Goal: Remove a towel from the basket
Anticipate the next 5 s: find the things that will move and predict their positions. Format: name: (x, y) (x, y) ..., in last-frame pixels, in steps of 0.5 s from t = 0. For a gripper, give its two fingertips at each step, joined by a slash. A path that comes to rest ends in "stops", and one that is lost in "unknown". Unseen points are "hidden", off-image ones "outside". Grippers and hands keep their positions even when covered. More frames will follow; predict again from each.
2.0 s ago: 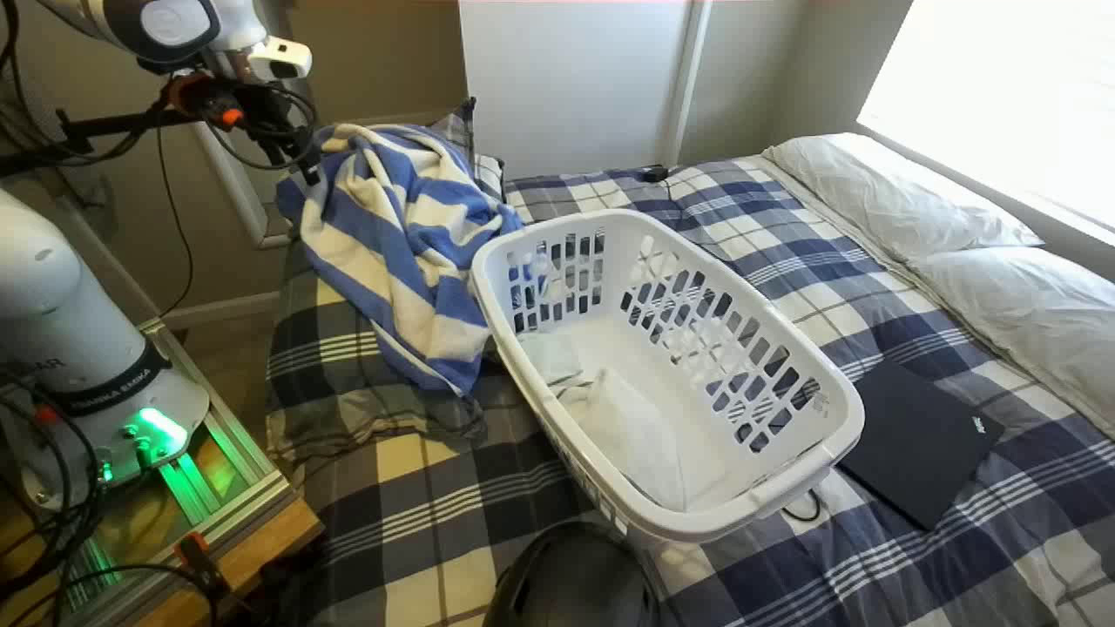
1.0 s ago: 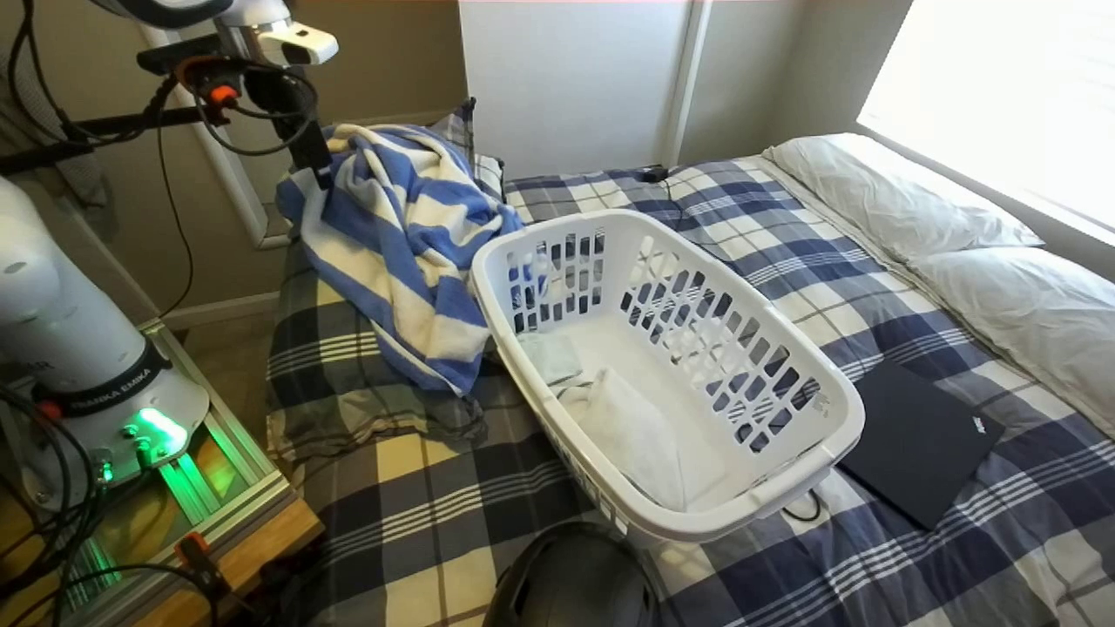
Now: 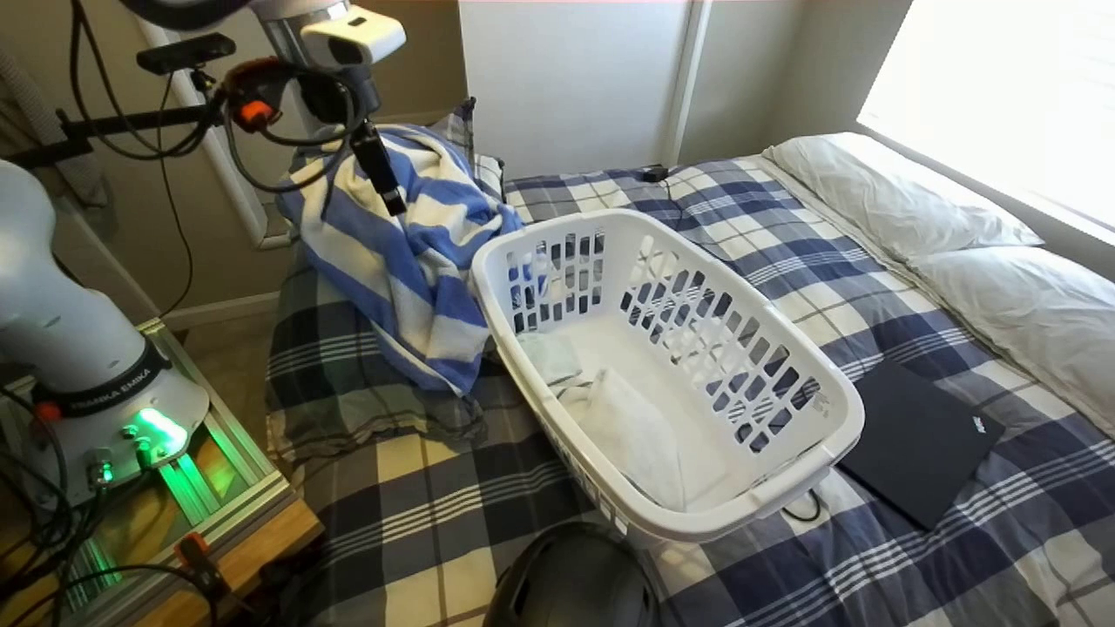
gripper: (400, 212)/(387, 185) (413, 231)/(399, 203) (428, 234)/(416, 202) (501, 249)/(492, 212) (557, 293)/(546, 256) (589, 337)/(578, 300) (596, 358)/(584, 324) (606, 378)/(595, 344) (606, 388)/(595, 357) (603, 397)/(595, 376) (609, 392)/(607, 387)

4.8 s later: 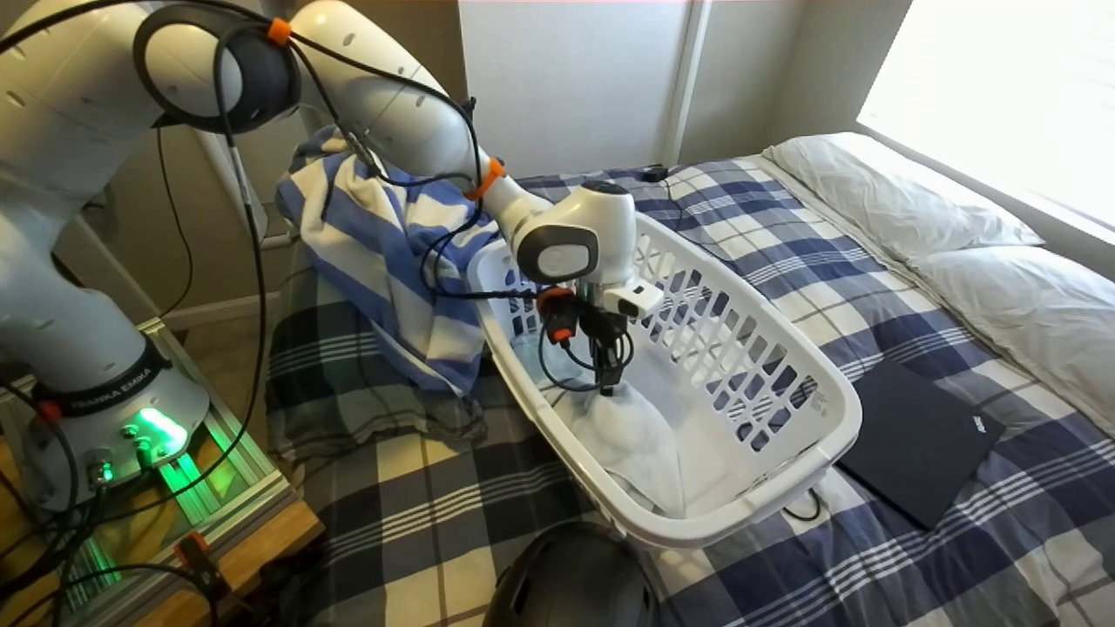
light grey towel: (625, 448) (630, 431) (646, 371) (588, 290) (529, 210) (481, 167) (441, 149) (430, 146) (435, 131) (433, 123) (419, 134)
gripper: (606, 395)/(601, 384) (621, 376)/(620, 373) (641, 288)/(640, 286) (591, 197)/(590, 194) (514, 92)/(512, 89) (415, 50)/(412, 47) (375, 32)/(371, 29) (375, 33)/(371, 29) (381, 19)/(377, 16) (376, 6)/(372, 3) (337, 27)/(326, 18)

